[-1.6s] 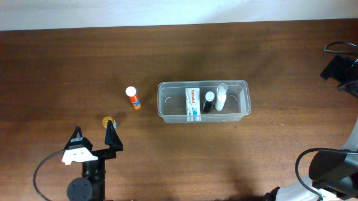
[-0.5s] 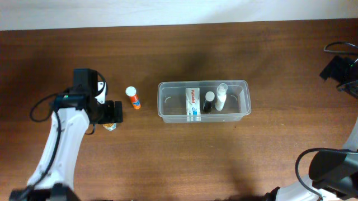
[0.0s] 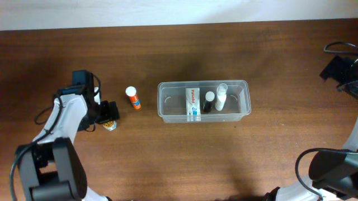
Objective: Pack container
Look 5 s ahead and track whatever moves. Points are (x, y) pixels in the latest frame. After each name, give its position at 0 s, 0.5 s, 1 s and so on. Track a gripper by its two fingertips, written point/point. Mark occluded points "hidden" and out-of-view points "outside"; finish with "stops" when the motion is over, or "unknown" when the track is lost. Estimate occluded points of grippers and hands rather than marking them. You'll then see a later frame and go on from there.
small jar with gold lid: (110, 123) (110, 123) (110, 123) (110, 123) (110, 123) (110, 124) (109, 124) (108, 125) (107, 126) (101, 105) (96, 84)
robot's left gripper: (91, 127)/(116, 119) (94, 131)/(118, 123) (94, 129)/(118, 121) (94, 128)/(118, 120) (94, 130)/(118, 122) (95, 133)/(119, 125) (99, 130)/(115, 124) (102, 129)/(113, 125) (104, 128)/(113, 125) (98, 113)/(108, 110) (81, 78)/(92, 75)

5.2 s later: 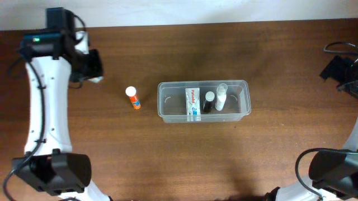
small jar with gold lid: (94, 75) (148, 84) (171, 94) (177, 103) (177, 103) (177, 100) (176, 102) (176, 103) (176, 104) (177, 107) (177, 109)
robot's left gripper: (95, 76)/(106, 73) (145, 82)/(156, 83) (170, 93)/(180, 95) (175, 102)/(184, 104) (175, 102)/(184, 104) (176, 98)/(185, 101) (174, 100)/(183, 102) (175, 102)/(183, 104) (174, 102)/(184, 104) (173, 102)/(185, 104) (164, 79)/(178, 81)

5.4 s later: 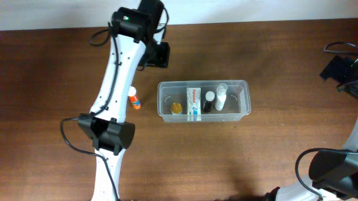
orange tube with white cap: (133, 98) (133, 98) (133, 98) (133, 99) (133, 99) (133, 99) (133, 99) (133, 100) (133, 100) (133, 85) (146, 73)
robot's left gripper: (149, 63)/(165, 64) (133, 73)/(149, 72) (120, 87)/(135, 85) (121, 92)/(136, 90) (122, 92)/(137, 90) (124, 97)/(139, 95) (126, 99)/(141, 98) (126, 101)/(141, 99) (130, 100)/(137, 99) (131, 89)/(138, 88) (139, 71)/(147, 71)

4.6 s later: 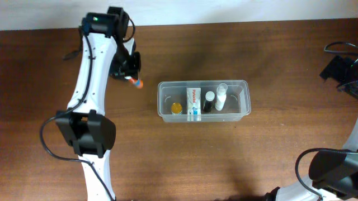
orange tube with white cap: (133, 80) (149, 71) (167, 90) (170, 89) (172, 90) (171, 92) (170, 92) (170, 93) (169, 92) stops
robot's left gripper: (130, 80)/(137, 79) (146, 72)/(154, 72) (163, 77)/(172, 78) (167, 80)/(176, 81) (168, 85)/(176, 86) (168, 86)/(177, 88) (168, 87)/(177, 89) (168, 90)/(177, 92) (160, 80)/(172, 82) (150, 63)/(163, 64) (125, 59)/(144, 59)

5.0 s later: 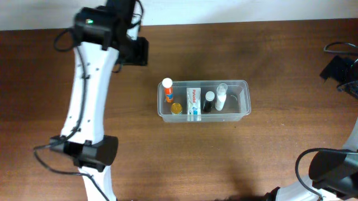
robot's left gripper: (125, 59)/(144, 59) (95, 88)/(119, 89) (79, 126)/(116, 126) (106, 146)/(134, 143) (106, 142)/(134, 139) (113, 138)/(139, 139) (102, 134)/(129, 133) (94, 123)/(123, 124) (93, 130)/(120, 127) stops

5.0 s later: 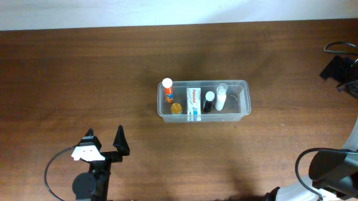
robot's right gripper: (327, 79)/(357, 98) (326, 79)/(357, 98) (318, 70)/(354, 88) (330, 98)/outside (294, 97)/(327, 105) (269, 112)/(299, 109) (265, 115)/(294, 111) (263, 114)/(290, 113) (254, 119)/(281, 119) (252, 122)/(281, 120) (252, 122)/(281, 120)

